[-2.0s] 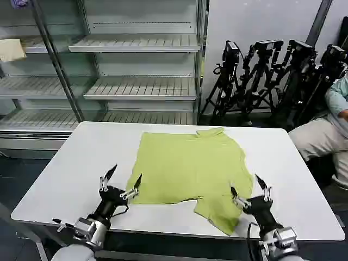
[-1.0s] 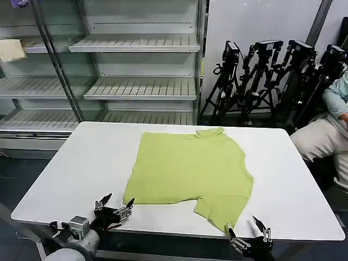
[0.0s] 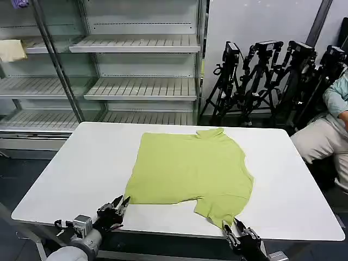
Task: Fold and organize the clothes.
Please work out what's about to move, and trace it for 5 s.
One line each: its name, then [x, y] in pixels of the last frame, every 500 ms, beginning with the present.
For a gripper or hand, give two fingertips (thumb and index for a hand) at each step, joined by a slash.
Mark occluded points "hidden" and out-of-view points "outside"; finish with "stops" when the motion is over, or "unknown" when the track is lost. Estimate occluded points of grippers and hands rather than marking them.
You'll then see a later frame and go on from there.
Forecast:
lime green t-shirt: [193, 172] [193, 171] [193, 167] [190, 159] [190, 157] [189, 157] [189, 157] [191, 157] [191, 166] [189, 179] [188, 188]
robot's left gripper: [126, 200]/[126, 200] [130, 196]/[130, 196] [133, 175]/[133, 175] [138, 161]/[138, 161] [135, 157]/[138, 157] [126, 159]/[141, 159] [136, 169]/[136, 169] [138, 172]/[138, 172] [134, 183]/[134, 183] [108, 199]/[128, 204] [106, 175]/[126, 181]
robot's right gripper: [226, 223]/[226, 223] [227, 206]/[227, 206] [229, 176]/[229, 176] [228, 159]/[228, 159] [226, 155]/[226, 155] [223, 157]/[240, 154] [239, 171]/[239, 171] [239, 176]/[239, 176] [238, 188]/[238, 188] [231, 201]/[252, 194] [227, 164]/[247, 160]

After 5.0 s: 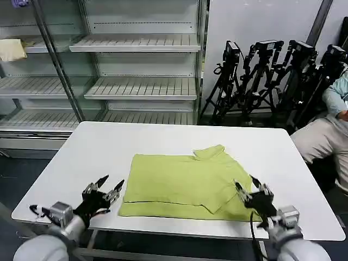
lime green t-shirt: [188, 188] [188, 188] [188, 188] [187, 186] [185, 185] [184, 186] [183, 188] [183, 190] [183, 192] stops
robot's left gripper: [106, 175]/[126, 181] [122, 153]/[140, 157] [130, 150]/[145, 153] [138, 154]/[138, 155] [138, 155]/[139, 155] [135, 153]/[135, 154] [130, 165]/[130, 165] [120, 172]/[137, 176] [119, 180]/[137, 184] [126, 187]/[127, 187] [128, 192]/[128, 192]
robot's right gripper: [227, 164]/[247, 160] [220, 143]/[237, 140] [214, 142]/[226, 141] [218, 146]/[218, 146] [215, 144]/[215, 144] [218, 143]/[218, 143] [220, 156]/[220, 156] [214, 169]/[232, 165] [221, 169]/[240, 164] [226, 169]/[245, 165] [225, 170]/[245, 165]

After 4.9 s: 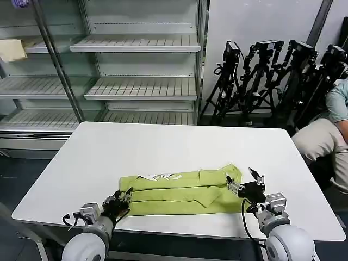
lime green t-shirt: [183, 193] [181, 192] [136, 189] [151, 188] [164, 189] [166, 190] [165, 190] [165, 190] [165, 190] [157, 188] [114, 179]
robot's left gripper: [128, 192]/[128, 192] [125, 189]/[125, 189] [82, 174]/[82, 174] [123, 164]/[123, 164] [169, 174]/[169, 174] [171, 168]/[189, 173] [155, 160]/[174, 164] [135, 176]/[153, 178] [144, 184]/[144, 184] [143, 183]/[143, 183] [95, 170]/[95, 170]
robot's right gripper: [225, 170]/[245, 166] [227, 170]/[247, 165] [228, 171]/[248, 166] [233, 172]/[253, 167] [239, 166]/[261, 162] [241, 166]/[263, 161] [240, 164]/[262, 160] [241, 165]/[263, 161] [242, 167]/[264, 162] [241, 167]/[263, 162] [238, 163]/[260, 158]

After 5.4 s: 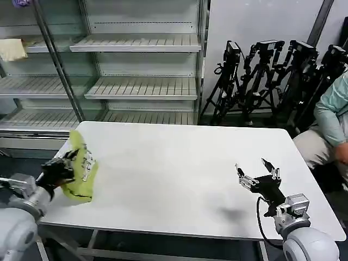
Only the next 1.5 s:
lime green t-shirt: [80, 171] [123, 181] [150, 187] [156, 188]
human hand: outside [331, 127]/[328, 133] [326, 123]/[322, 127] [311, 122]/[307, 126]
robot's left gripper: [75, 151]/[75, 151] [149, 178]/[149, 178] [170, 166]/[189, 173] [131, 145]/[150, 150]
robot's right gripper: [236, 161]/[257, 156] [235, 155]/[257, 149] [234, 149]/[256, 143] [233, 147]/[254, 141]

